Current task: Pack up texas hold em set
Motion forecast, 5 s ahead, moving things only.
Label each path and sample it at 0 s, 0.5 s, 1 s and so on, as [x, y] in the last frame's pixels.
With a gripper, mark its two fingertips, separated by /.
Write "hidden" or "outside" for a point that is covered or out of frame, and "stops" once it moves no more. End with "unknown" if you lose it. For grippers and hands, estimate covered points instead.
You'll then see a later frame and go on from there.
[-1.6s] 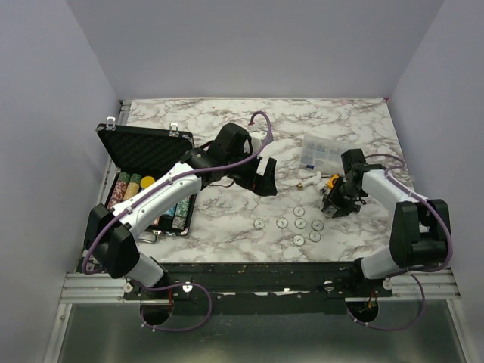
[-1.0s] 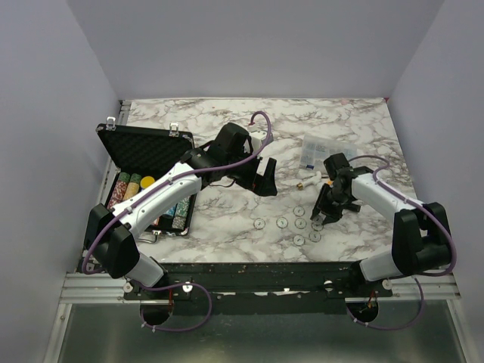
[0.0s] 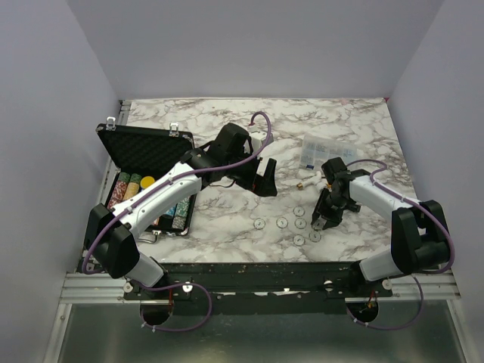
white poker chip: [315, 236] [315, 236] [315, 236] [314, 236] [314, 235] [313, 234] [311, 227] [311, 220] [317, 222] [317, 218] [314, 215]
robot's right gripper: [313, 223]/[322, 228] [311, 222]/[324, 228] [310, 229]/[324, 235] [309, 234]/[321, 239] [309, 234]/[320, 238] [308, 234]/[318, 237] [304, 224]/[313, 227] [307, 219]/[316, 222] [315, 221]/[325, 224] [313, 222]/[326, 226] [306, 209]/[323, 212]

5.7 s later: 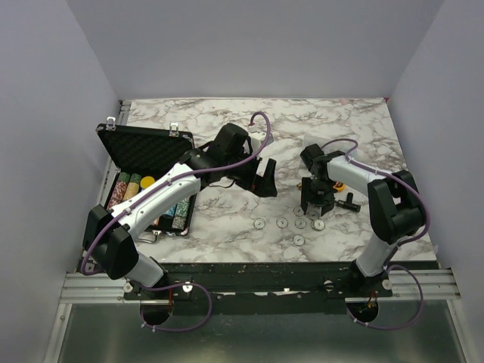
white poker chip: [299, 211] [299, 211] [299, 211] [299, 211] [299, 211] [299, 211] [299, 211] [299, 211] [300, 211] [307, 213] [317, 218]
robot's right gripper: [305, 213]/[320, 214] [305, 214]/[318, 215] [305, 214]/[318, 215] [306, 213]/[317, 215] [303, 208]/[318, 209] [294, 201]/[306, 200] [292, 210]/[304, 209] [292, 212]/[303, 210] [294, 211]/[303, 210] [301, 207]/[311, 206] [316, 220]/[326, 221]

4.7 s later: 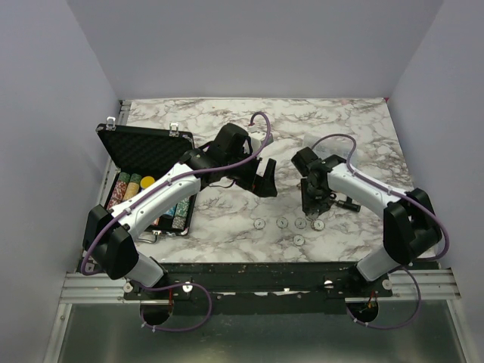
white poker chip: [310, 215] [310, 215] [310, 215] [310, 215] [310, 215] [310, 215] [310, 215] [309, 215] [309, 214] [311, 207] [320, 220]
white poker chip: [312, 214] [320, 221] [318, 222] stops
robot's right gripper: [309, 213]/[319, 213] [316, 221]/[326, 222] [314, 222]/[323, 222] [312, 222]/[326, 224] [302, 211]/[318, 212] [303, 212]/[319, 213] [302, 213]/[315, 215] [302, 213]/[315, 215] [304, 213]/[314, 214] [308, 205]/[317, 206] [316, 218]/[325, 220]

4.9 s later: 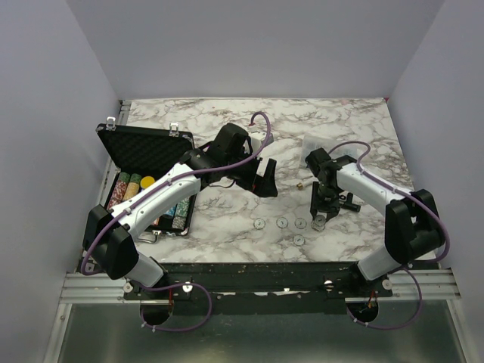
white poker chip: [300, 223] [300, 223] [300, 223] [300, 223] [300, 223] [300, 222] [301, 216] [315, 217] [320, 221] stops
robot's right gripper: [316, 218]/[326, 220] [315, 221]/[325, 222] [311, 217]/[326, 219] [296, 211]/[311, 212] [293, 221]/[308, 222] [294, 222]/[307, 223] [297, 220]/[306, 220] [313, 215]/[323, 216] [316, 218]/[326, 220] [313, 220]/[327, 222] [295, 225]/[311, 225]

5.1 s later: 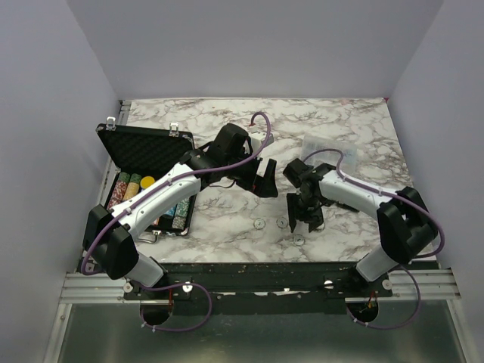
white poker chip: [299, 240] [299, 240] [299, 239] [305, 223] [320, 220] stops
white poker chip: [282, 222] [282, 222] [282, 222] [282, 222] [282, 222] [282, 222] [282, 222] [282, 222] [282, 222] [286, 219] [302, 216]
robot's right gripper: [292, 231]/[308, 231] [291, 241]/[306, 241] [293, 239]/[304, 239] [301, 222]/[311, 223] [317, 217]/[327, 219] [314, 221]/[327, 224] [287, 212]/[303, 213] [274, 217]/[291, 217] [276, 222]/[291, 221] [279, 222]/[287, 222] [304, 210]/[312, 211]

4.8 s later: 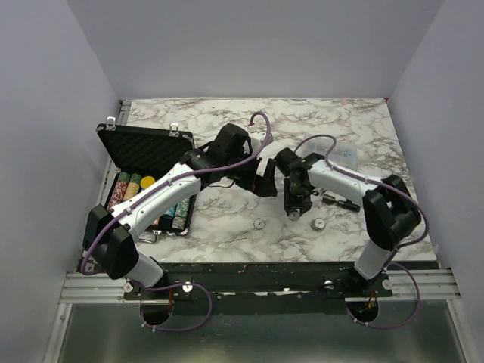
white poker chip: [293, 215] [321, 219] [319, 221] stops
white poker chip: [259, 224] [259, 224] [259, 224] [259, 224] [259, 224] [259, 224] [259, 224] [263, 223] [294, 214] [317, 219] [319, 221]
robot's left gripper: [257, 183]/[277, 194] [257, 183]/[277, 194] [257, 183]/[277, 194] [257, 183]/[277, 194] [238, 172]/[261, 181] [213, 156]/[239, 160] [211, 155]/[238, 158] [211, 155]/[238, 158] [213, 156]/[240, 159] [218, 159]/[243, 162] [218, 159]/[244, 162]
robot's right gripper: [291, 213]/[300, 214] [318, 218]/[326, 219] [316, 218]/[324, 219] [313, 220]/[327, 222] [279, 213]/[296, 214] [250, 217]/[269, 216] [253, 224]/[269, 221] [256, 223]/[266, 222] [292, 211]/[301, 212] [318, 218]/[327, 221] [314, 218]/[325, 221]

